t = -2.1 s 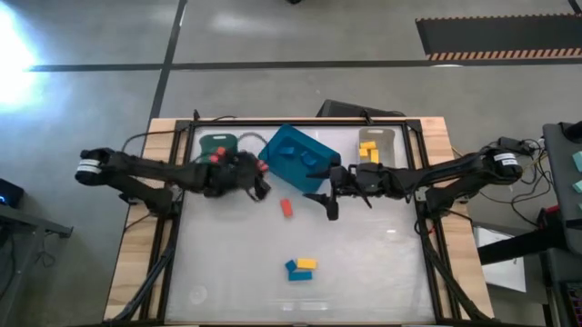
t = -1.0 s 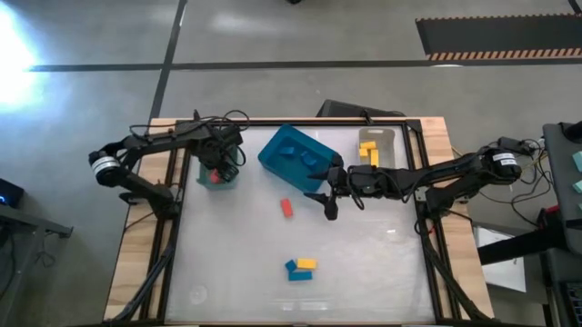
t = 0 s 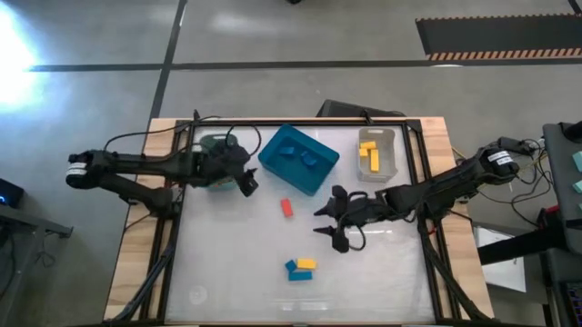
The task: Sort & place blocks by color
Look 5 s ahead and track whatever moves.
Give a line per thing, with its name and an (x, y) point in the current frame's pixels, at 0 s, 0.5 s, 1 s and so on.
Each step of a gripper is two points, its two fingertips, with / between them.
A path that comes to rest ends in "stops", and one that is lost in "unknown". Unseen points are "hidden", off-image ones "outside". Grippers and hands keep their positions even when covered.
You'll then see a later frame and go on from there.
robot's left gripper: (249, 158)/(257, 168) (264, 165)/(269, 176) (268, 162)/(273, 175) stops
robot's right gripper: (314, 229)/(314, 215) (319, 254)/(320, 240) (318, 262)/(320, 248) (309, 254)/(311, 241) (309, 254)/(312, 241) (309, 254)/(312, 241) (308, 255)/(311, 241) (307, 254)/(310, 241) (305, 257)/(307, 244) (304, 264)/(305, 251) (301, 253)/(304, 240)

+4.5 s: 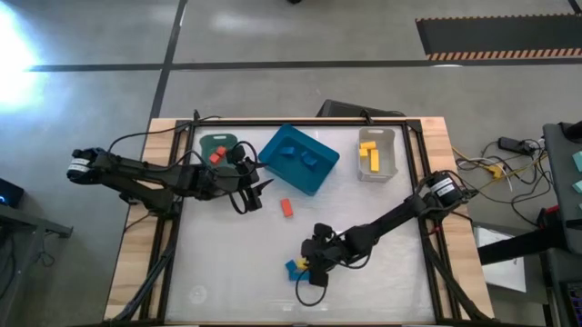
yellow block: (306, 263) (307, 259) (307, 254) (307, 248) (313, 232) (319, 193) (339, 174) (362, 161) (379, 155) hidden hidden
robot's left gripper: (268, 165)/(273, 178) (268, 165)/(273, 178) (268, 165)/(273, 178) (268, 165)/(273, 178) (269, 165)/(273, 178) (269, 165)/(273, 178) (269, 165)/(273, 177) (270, 164)/(274, 177) (270, 164)/(274, 177) (267, 179)/(272, 191) (271, 192)/(277, 203)
robot's right gripper: (304, 264)/(305, 251) (301, 253)/(304, 240) (306, 260)/(309, 248) (305, 251)/(307, 245) (311, 239)/(313, 232) (316, 197)/(319, 192) (349, 160)/(355, 156) (376, 153)/(382, 152) (380, 150)/(390, 149) (361, 151)/(370, 149) (345, 175)/(350, 171)

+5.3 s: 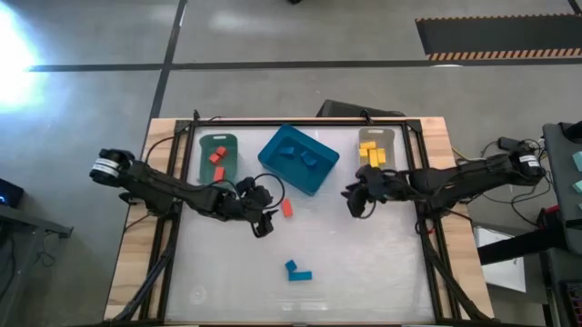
robot's left gripper: (274, 199)/(278, 210) (274, 200)/(278, 211) (274, 200)/(278, 211) (273, 200)/(277, 211) (273, 198)/(277, 210) (271, 192)/(274, 204) (270, 192)/(274, 204) (271, 191)/(274, 203) (269, 178)/(274, 191) (260, 162)/(267, 173) (260, 162)/(267, 173)
robot's right gripper: (341, 193)/(345, 188) (340, 214)/(343, 209) (323, 233)/(325, 228) (313, 254)/(312, 246) (295, 270)/(291, 255) (288, 267)/(285, 255) (289, 273)/(285, 260) (285, 264)/(283, 257) (286, 248)/(284, 241) (295, 169)/(298, 162) (299, 144)/(303, 139)

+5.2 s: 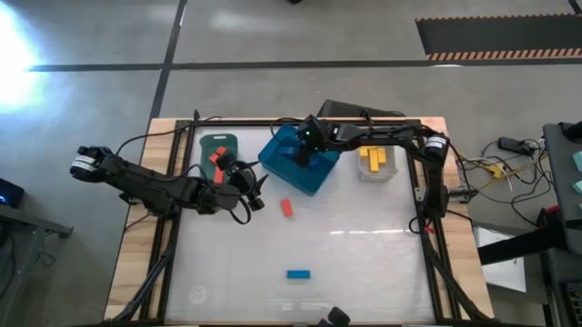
long blue block: (298, 274) (298, 274) (298, 274) (298, 274) (298, 274) (298, 274) (298, 273) (295, 270) (293, 267) (298, 252) (305, 192)
robot's left gripper: (260, 162)/(267, 173) (266, 171)/(272, 182) (271, 182)/(276, 194) (272, 184)/(278, 196) (273, 185)/(279, 196) (273, 187)/(279, 198) (273, 186)/(278, 198) (273, 186)/(278, 198) (273, 186)/(279, 198) (272, 182)/(278, 194) (262, 161)/(269, 173)
robot's right gripper: (298, 145)/(304, 138) (312, 169)/(317, 160) (322, 212)/(326, 202) (327, 237)/(331, 228) (312, 264)/(314, 253) (303, 278)/(303, 266) (304, 279)/(304, 267) (299, 274)/(300, 263) (300, 269)/(300, 264) (306, 255)/(305, 249) (315, 193)/(317, 188)

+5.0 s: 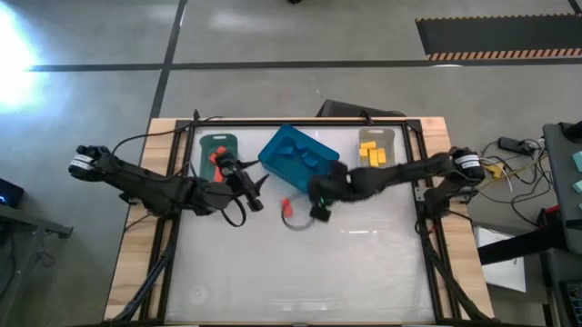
long blue block: (305, 192) (298, 157) (297, 167) stops
robot's left gripper: (262, 161)/(269, 173) (255, 156)/(263, 168) (255, 156)/(263, 168) (258, 160)/(266, 172) (270, 174)/(277, 185) (279, 220)/(275, 231) (286, 212)/(281, 218) (288, 208)/(280, 216) (289, 210)/(279, 217) (289, 212)/(278, 219) (297, 209)/(286, 215)
robot's right gripper: (315, 193)/(317, 188) (306, 164)/(308, 160) (303, 162)/(308, 155) (302, 185)/(305, 177) (319, 202)/(321, 196) (329, 207)/(330, 201) stops

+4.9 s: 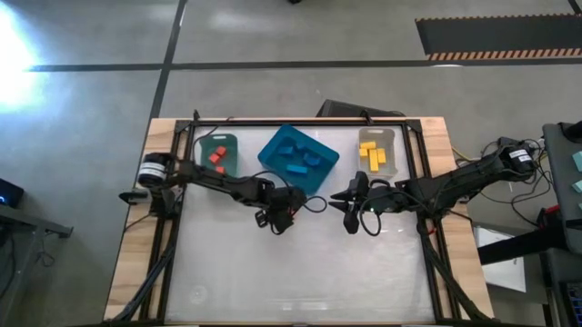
robot's left gripper: (298, 210)/(287, 216) (296, 209)/(285, 216) (292, 212)/(285, 217) (291, 214)/(285, 220) (291, 210)/(286, 217) (268, 163)/(267, 172) (233, 146)/(236, 153) stops

